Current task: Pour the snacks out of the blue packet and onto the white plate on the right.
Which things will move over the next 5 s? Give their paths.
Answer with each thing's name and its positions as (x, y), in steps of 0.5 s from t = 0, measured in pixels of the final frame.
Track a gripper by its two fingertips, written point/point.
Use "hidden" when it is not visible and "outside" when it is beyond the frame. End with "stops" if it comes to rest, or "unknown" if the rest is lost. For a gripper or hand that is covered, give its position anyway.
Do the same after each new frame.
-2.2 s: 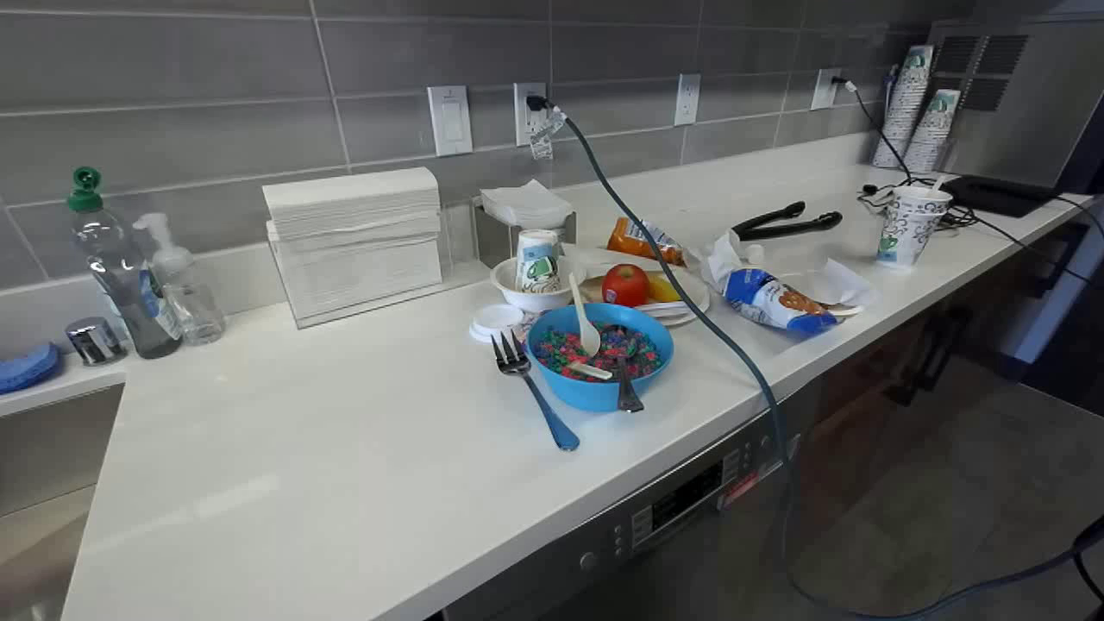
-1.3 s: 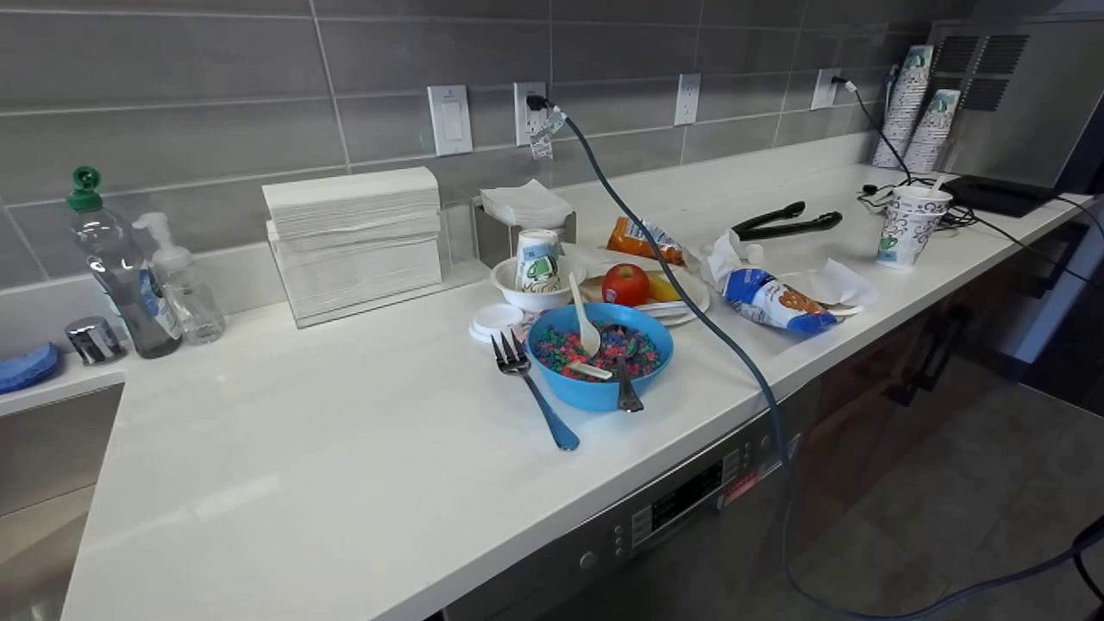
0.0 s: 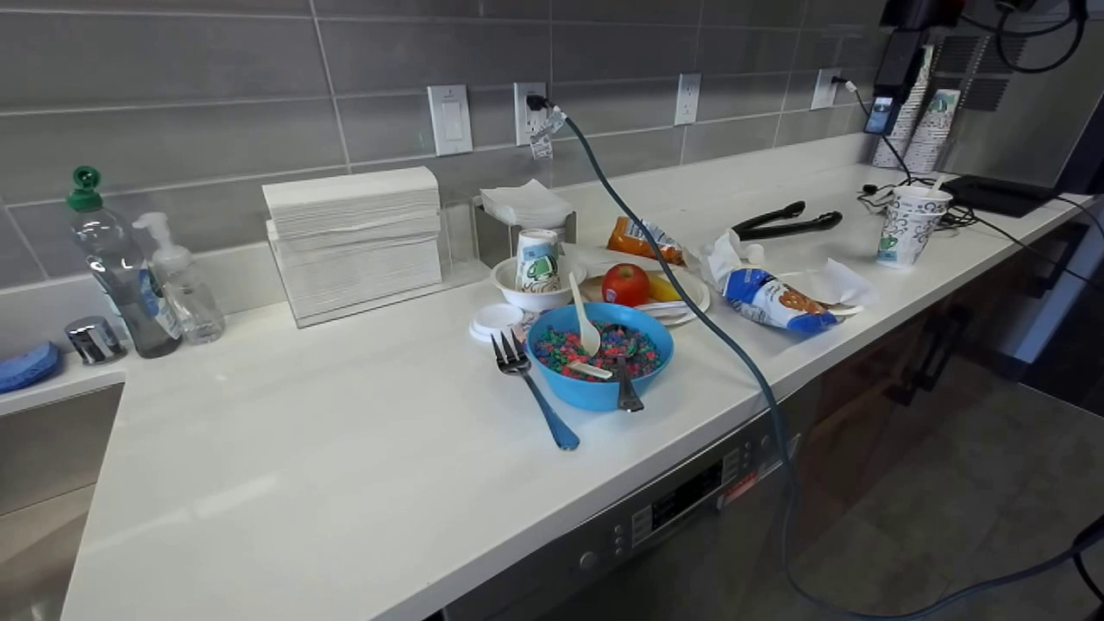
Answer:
blue snack packet: (776, 302) (776, 302) (776, 302) (776, 302) (776, 302) (777, 302) (772, 293) (777, 291) (798, 281) (859, 260) (921, 228)
gripper: (880, 136)/(875, 136) (869, 157)/(857, 154) (833, 222)/(810, 224) (804, 249)/(773, 257) (778, 266)/(759, 271) (762, 281)/(761, 282) (752, 270)/(751, 271) (766, 267)/(766, 267) (789, 254)/(788, 254) (841, 230)/(840, 230) (913, 205)/(912, 205)

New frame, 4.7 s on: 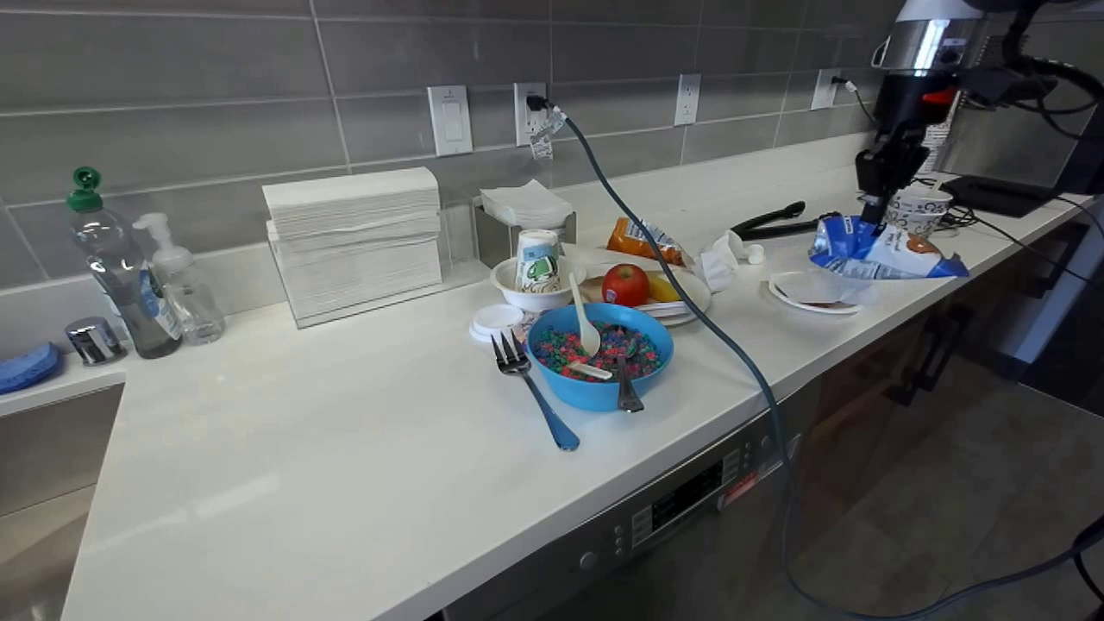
blue snack packet: (881, 252) (936, 218) (920, 207) (906, 217) (900, 215) (896, 215) (899, 214) (891, 210) (884, 207) (879, 200) (873, 191)
gripper: (868, 223)/(868, 223) (920, 189)/(920, 189) (902, 178)/(902, 178) (885, 196)/(885, 196) (877, 200)/(877, 200) (869, 196)/(868, 197) (867, 204)/(866, 204) (860, 200)/(860, 200) (849, 203)/(849, 203) (844, 210)/(844, 210) (831, 220)/(831, 220)

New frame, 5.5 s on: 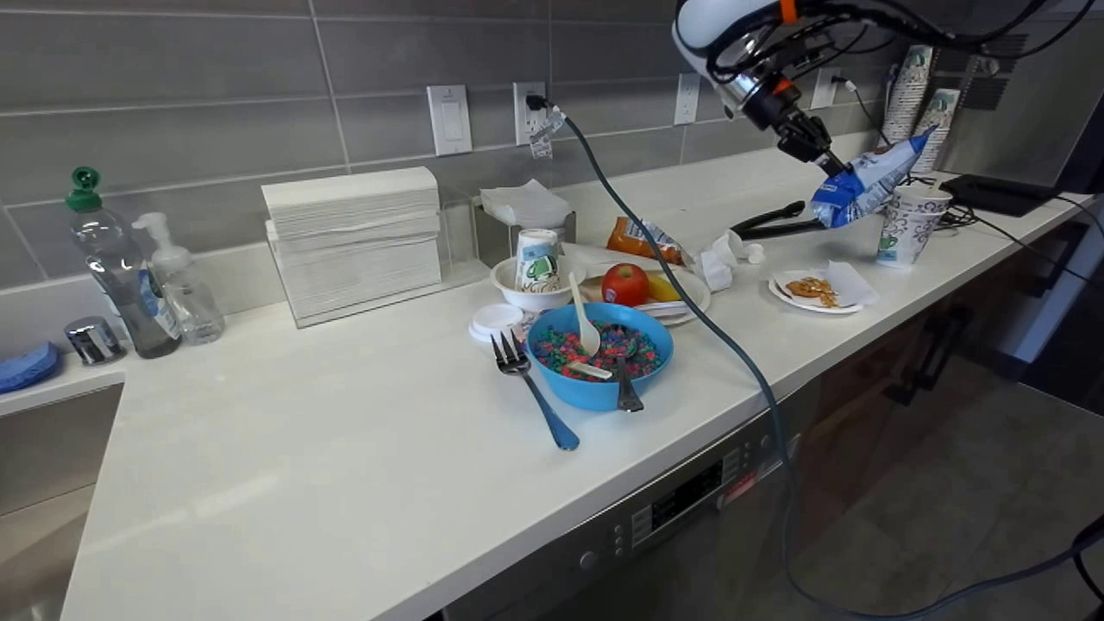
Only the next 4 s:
blue snack packet: (866, 181) (819, 192) (762, 197) (752, 203) (750, 183) (720, 171) (698, 160) (685, 174) (674, 215)
gripper: (840, 173)/(840, 173) (803, 176)/(802, 176) (756, 175)/(756, 175) (749, 186)/(749, 186) (750, 159)/(750, 159) (722, 147)/(722, 147) (701, 140)/(701, 140) (687, 144)/(684, 146) (697, 158)/(689, 160)

